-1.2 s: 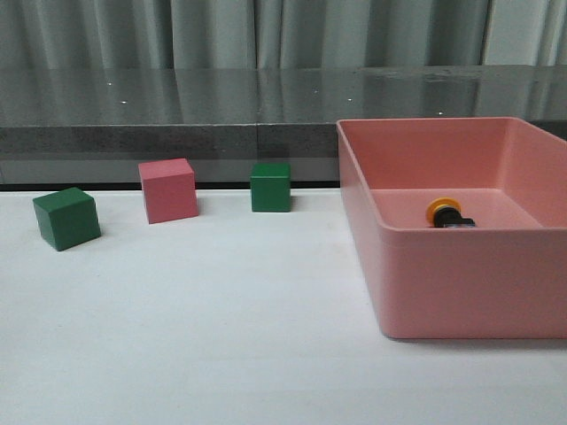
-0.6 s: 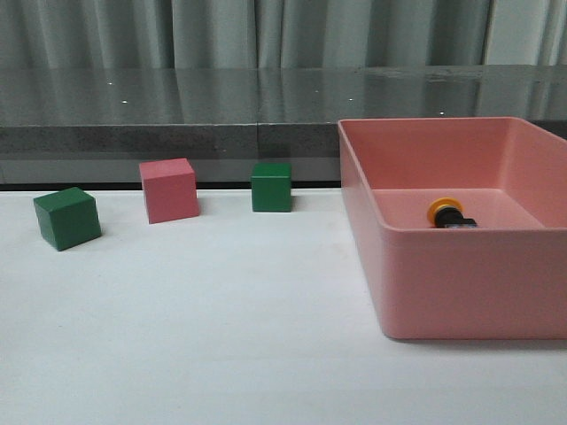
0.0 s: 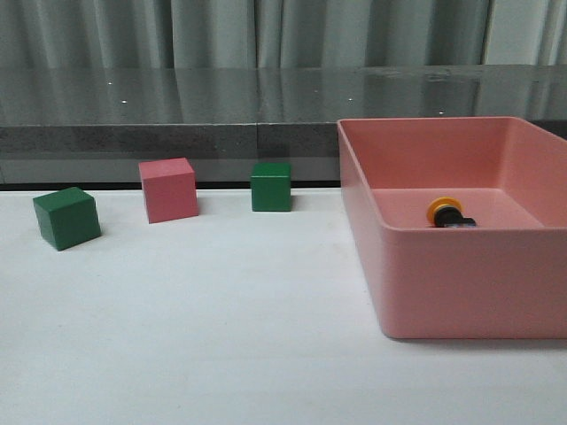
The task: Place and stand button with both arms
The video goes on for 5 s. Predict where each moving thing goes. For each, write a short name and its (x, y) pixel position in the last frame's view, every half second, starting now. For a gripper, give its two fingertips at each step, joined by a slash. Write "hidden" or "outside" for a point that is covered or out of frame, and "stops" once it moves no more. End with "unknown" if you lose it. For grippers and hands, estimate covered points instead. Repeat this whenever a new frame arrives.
yellow-capped push button: (453, 220) (454, 220) (454, 220) (417, 174) (251, 111) (183, 264) (188, 278) stops
robot's right gripper: outside (442, 163)/(498, 164) (435, 239)/(487, 239) (425, 161)/(461, 159) (227, 138)/(247, 119) (190, 284)/(202, 256) (177, 256)/(196, 223) outside outside outside outside

